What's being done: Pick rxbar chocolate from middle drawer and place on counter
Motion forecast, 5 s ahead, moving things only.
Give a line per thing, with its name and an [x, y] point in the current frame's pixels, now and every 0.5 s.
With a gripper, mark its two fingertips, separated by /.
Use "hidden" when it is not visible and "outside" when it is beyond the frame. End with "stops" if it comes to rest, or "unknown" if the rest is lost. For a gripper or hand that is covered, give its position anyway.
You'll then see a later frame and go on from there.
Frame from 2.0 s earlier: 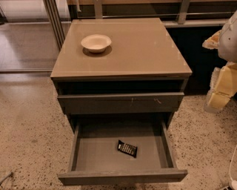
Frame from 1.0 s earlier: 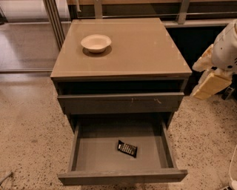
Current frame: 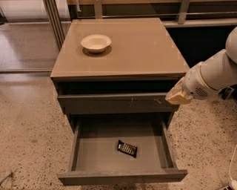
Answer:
robot gripper: [166, 99]/[167, 95] [161, 107]/[163, 104] [157, 115]/[158, 112] [146, 129]/[148, 126] [139, 146]/[140, 143] [140, 148]/[141, 145] [139, 151]/[140, 148] [132, 153]/[133, 150] [130, 153]/[131, 150] [127, 151]/[129, 148] [124, 150]/[126, 147]

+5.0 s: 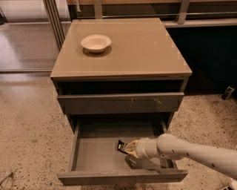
black chocolate bar: [127, 149] [127, 149] [127, 149] [127, 149] [127, 149] [127, 149] [127, 149] [127, 150] [126, 152] [122, 151] [118, 151]
robot gripper: [124, 150]/[126, 147] [123, 159]/[129, 139] [124, 166]/[136, 133] [124, 165]/[135, 133] [123, 164]/[134, 134] [122, 162]/[132, 137] [122, 159]/[130, 140] [122, 158]/[128, 142] [123, 156]/[126, 145] [119, 156]/[123, 145] [116, 156]/[119, 144]

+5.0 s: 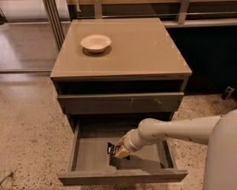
black chocolate bar: [118, 151] [116, 149] [117, 147] [122, 134] [127, 121] [130, 113] [130, 113] [128, 109] [127, 102] [126, 92] [126, 77]
robot gripper: [116, 156]/[119, 144] [113, 155]/[116, 143] [114, 152]/[118, 140] [118, 139]/[122, 128] [123, 126]/[126, 115] [126, 117]/[129, 107] [126, 117]/[129, 108] [123, 113]/[126, 103] [123, 106]/[125, 96] [122, 96]/[124, 86] [122, 82]/[124, 71]

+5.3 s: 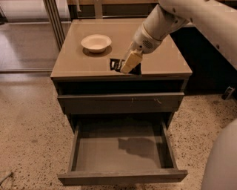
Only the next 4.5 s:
black chocolate bar: [126, 66] [127, 63] [128, 59] [131, 55] [135, 52] [136, 54] [136, 56] [134, 58] [134, 58] [133, 56]
robot gripper: [121, 72]/[123, 61] [123, 68]/[125, 57] [124, 64]/[126, 54] [127, 60]/[129, 50] [131, 57]/[134, 48] [132, 58]/[134, 49] [131, 60]/[134, 52] [130, 61]/[133, 53] [130, 62]/[133, 54] [129, 60]/[132, 52]

